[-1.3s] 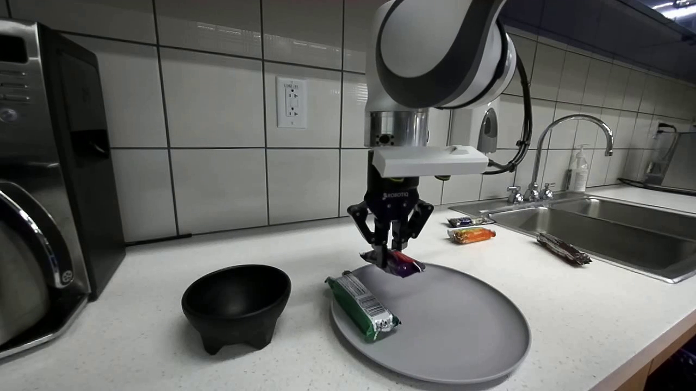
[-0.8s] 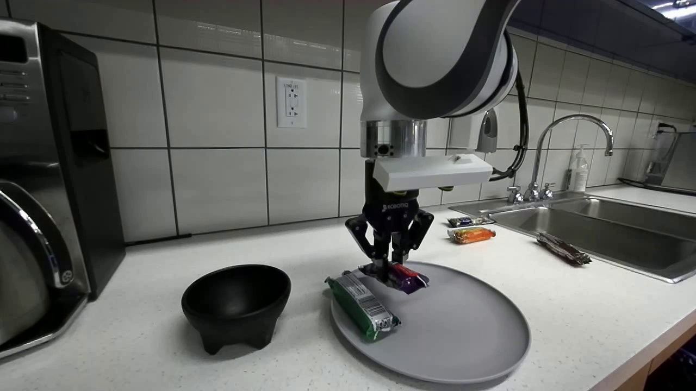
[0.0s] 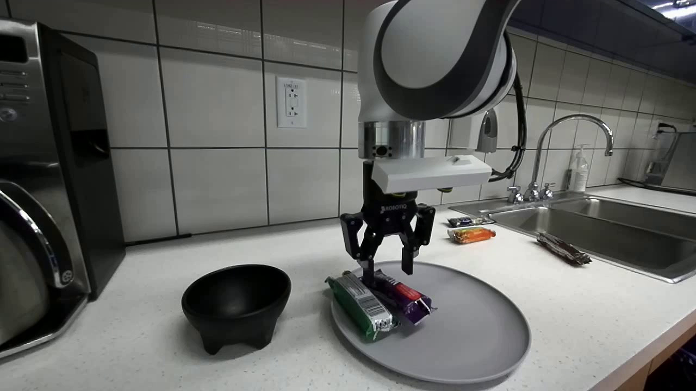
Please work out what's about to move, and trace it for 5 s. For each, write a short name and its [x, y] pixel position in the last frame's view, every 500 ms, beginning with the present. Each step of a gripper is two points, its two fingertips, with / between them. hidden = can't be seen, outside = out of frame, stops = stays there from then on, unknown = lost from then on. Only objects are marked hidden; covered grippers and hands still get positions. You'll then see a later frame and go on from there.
gripper: [404, 272]/[371, 281] [415, 256]/[368, 267] [427, 242]/[379, 248] [439, 230]/[391, 231] [457, 220]/[409, 218] [477, 218]/[430, 215] [496, 218]/[449, 215] [507, 223]/[461, 220] [503, 225]/[460, 219] [496, 227]/[456, 218] [495, 229]/[458, 220]

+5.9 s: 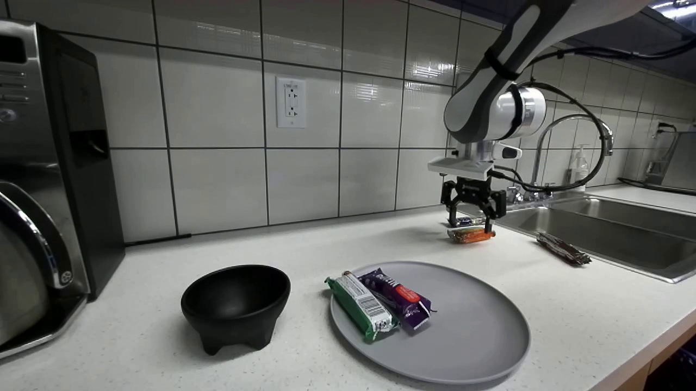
orange snack bar: [471, 235] [471, 235] [470, 234] [465, 232] [460, 227] [445, 221] [430, 219] [420, 226] [415, 232] [410, 240] [405, 247]
gripper: [488, 232]/[454, 223] [485, 236]/[451, 226] [480, 238]/[456, 231] [476, 237]/[461, 233] [470, 231]/[455, 227] [455, 223]/[439, 218] [441, 222]/[424, 219] [433, 230]/[414, 227] [427, 234]/[406, 232] [421, 237]/[399, 235] [415, 249]/[391, 248]

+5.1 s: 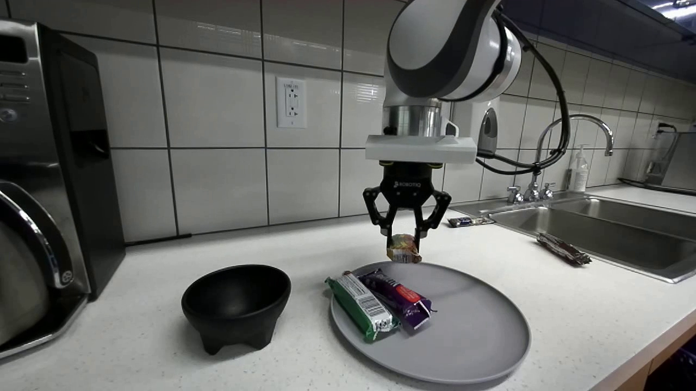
orange snack bar: [403, 249] [414, 255] [424, 258] [435, 265] [435, 267] [431, 277] [429, 291] stops
gripper: [414, 251]/[390, 249] [423, 256]/[399, 257] [430, 257]/[408, 261] [442, 264]/[421, 269] [441, 265]/[421, 272] [433, 268]/[412, 275] [440, 265]/[407, 277] [447, 258]/[401, 271] [462, 249]/[415, 255] [466, 235]/[419, 237] [473, 221]/[428, 219]

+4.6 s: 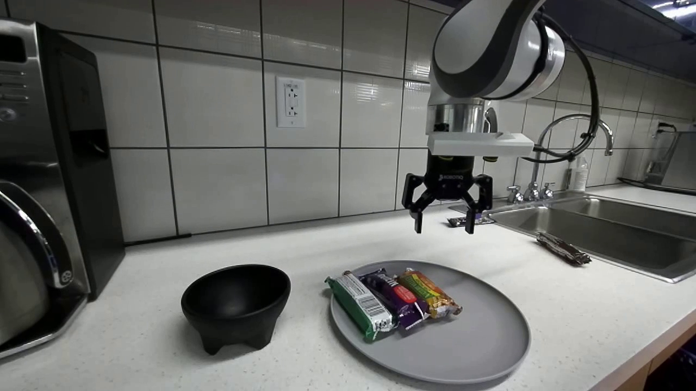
gripper: [466, 232]/[420, 233] [474, 219]/[430, 216] [477, 215]/[435, 209] [475, 207]/[435, 200] [472, 208]/[435, 200] [471, 209]/[436, 201] [472, 210]/[440, 201] [476, 213]/[446, 204] [477, 216]/[449, 206] [478, 221]/[451, 210] [477, 223]/[450, 213]

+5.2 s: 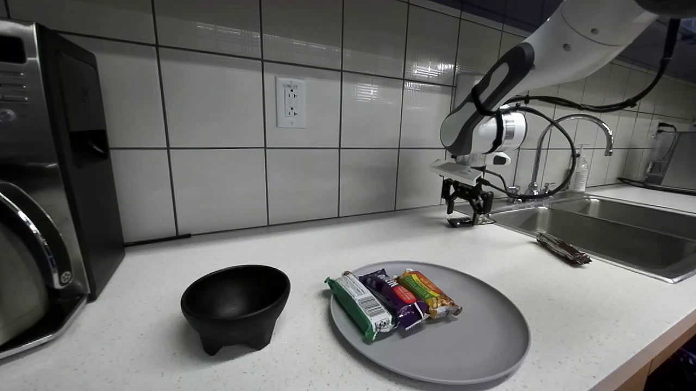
dark blue snack bar: [470, 220] [464, 218] [458, 215] [453, 212] [447, 209] [442, 203] [445, 202] [448, 204] [449, 207] [445, 214] [440, 218]
gripper: [475, 224]/[450, 214] [466, 223]/[456, 219] [465, 222]/[456, 218] [462, 219]/[453, 215] [451, 213]/[442, 209] [448, 206]/[438, 203] [453, 205]/[441, 202] [461, 207]/[448, 204] [460, 210]/[446, 207] [456, 218]/[440, 215] [450, 221]/[433, 218]

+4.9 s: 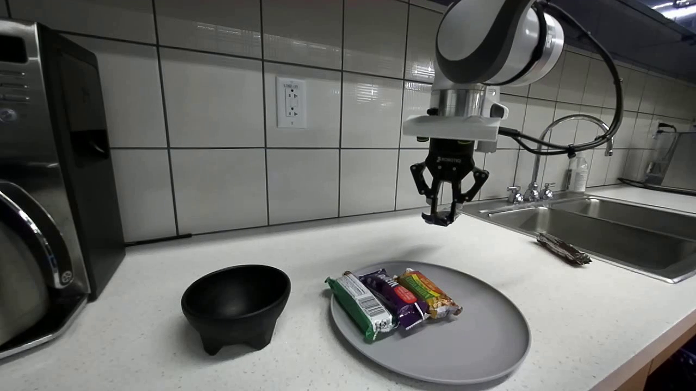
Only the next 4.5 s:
dark blue snack bar: [440, 217] [439, 223] [450, 235] [455, 241] [460, 247] [465, 261] [470, 270] [473, 275] [469, 285] [475, 308]
gripper: [451, 220]/[434, 218] [449, 226]/[431, 224] [458, 237]/[439, 236] [463, 244]/[445, 245] [465, 247]/[448, 250] [469, 259]/[452, 264] [474, 270]/[458, 275] [477, 272]/[462, 279] [470, 282]/[455, 289] [478, 287]/[455, 298]

